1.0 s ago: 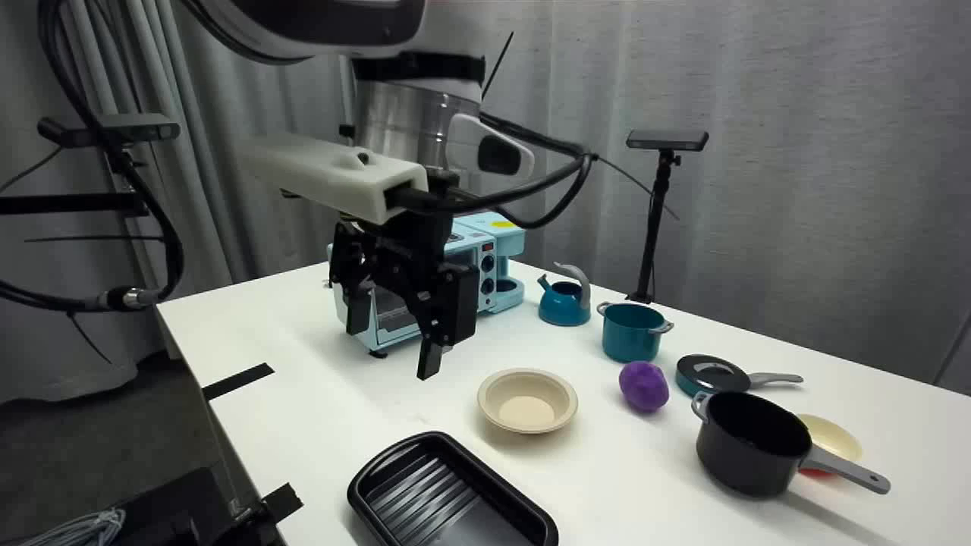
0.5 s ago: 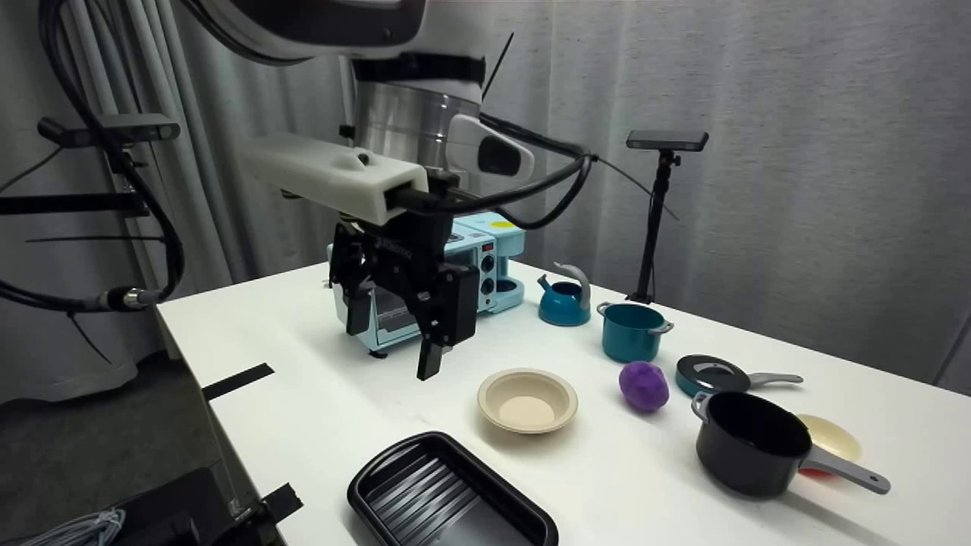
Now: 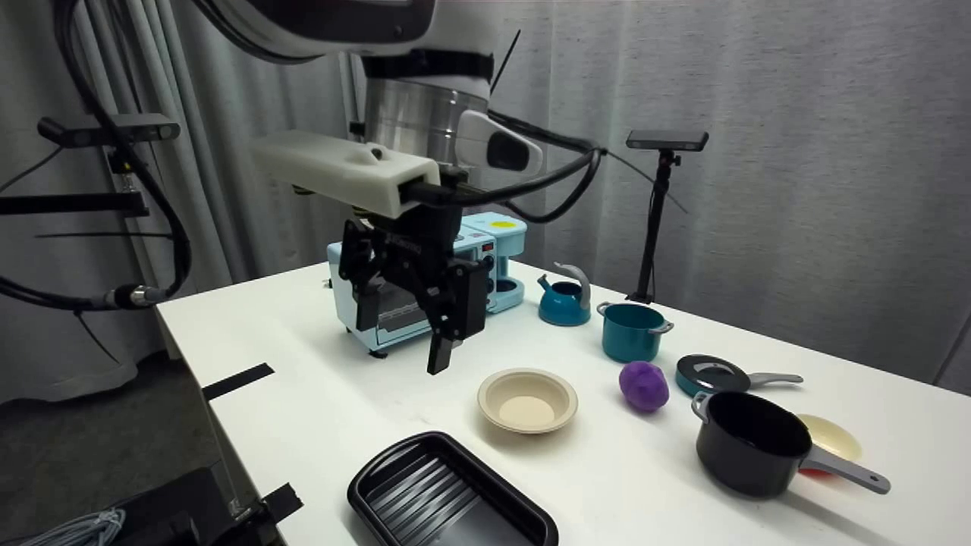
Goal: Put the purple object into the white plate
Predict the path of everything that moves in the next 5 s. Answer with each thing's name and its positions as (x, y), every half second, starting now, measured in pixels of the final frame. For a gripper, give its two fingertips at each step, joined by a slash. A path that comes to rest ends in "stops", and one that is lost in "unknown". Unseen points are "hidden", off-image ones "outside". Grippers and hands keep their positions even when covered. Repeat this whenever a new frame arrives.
purple toy fruit: (643, 387) (643, 387) (643, 387) (643, 387) (642, 387) (637, 383) (614, 367) (592, 350) (564, 350) (530, 374) (519, 397)
gripper: (435, 371)/(369, 332) (539, 325)/(472, 300) (592, 336)/(538, 317) (641, 348)/(593, 327) (675, 375)/(630, 352) (664, 405)/(626, 383) (663, 379)/(646, 370) (632, 340)/(619, 334) (567, 370)/(553, 364) (538, 387)/(524, 383) (536, 404)/(511, 397)

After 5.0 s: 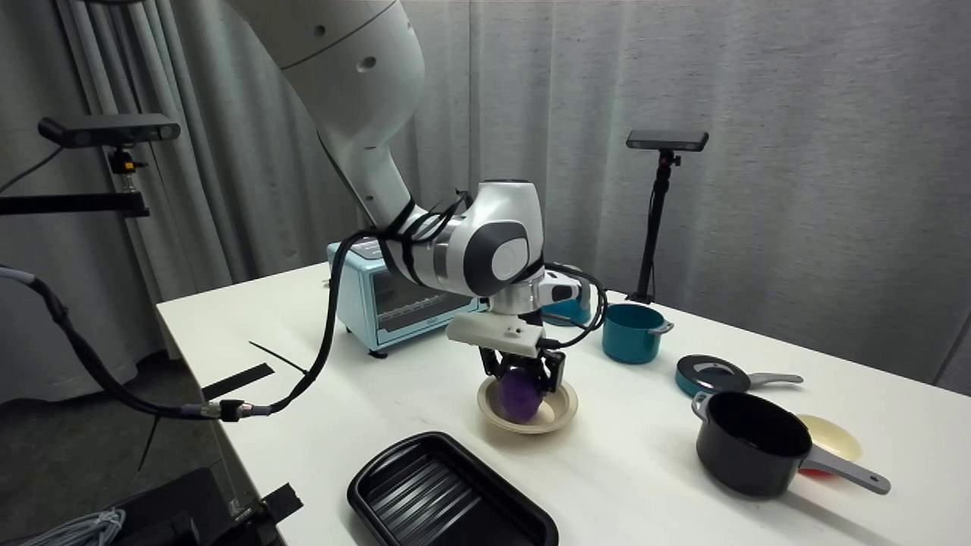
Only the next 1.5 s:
gripper: (536, 404)/(511, 397) (550, 401)/(503, 387) (559, 375)/(511, 362) (562, 367)/(513, 352)

